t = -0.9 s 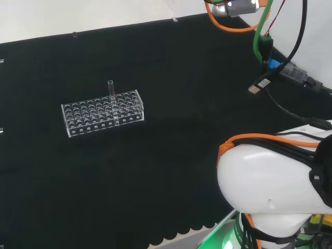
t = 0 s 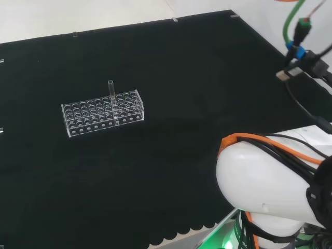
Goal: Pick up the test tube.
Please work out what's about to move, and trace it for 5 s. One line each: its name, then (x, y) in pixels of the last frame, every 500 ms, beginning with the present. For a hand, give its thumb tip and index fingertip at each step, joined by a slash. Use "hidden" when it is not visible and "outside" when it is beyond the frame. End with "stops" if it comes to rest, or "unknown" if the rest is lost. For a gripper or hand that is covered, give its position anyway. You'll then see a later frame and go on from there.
black and white robot hand: outside outside outside outside (162, 8)/(172, 0) (151, 21)/(160, 0) (134, 38)/(144, 14) (122, 54)/(129, 33) (111, 68)/(117, 49) (105, 78)/(110, 61) (103, 87)/(106, 70)

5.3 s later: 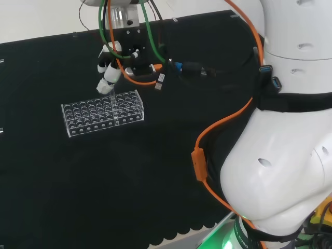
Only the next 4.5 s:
clear test tube: (114, 102) (114, 102) (114, 102) (115, 102) (115, 102) (114, 101) (113, 97) (112, 93) (112, 89) (109, 86)
black and white robot hand: (102, 90)/(105, 73) (106, 96)/(106, 79) (109, 97)/(109, 81) (110, 98)/(111, 83) (109, 99)/(109, 85) (109, 95)/(110, 86) (110, 93)/(110, 85) (110, 90)/(109, 82) (108, 86)/(107, 78) (106, 81)/(104, 74)

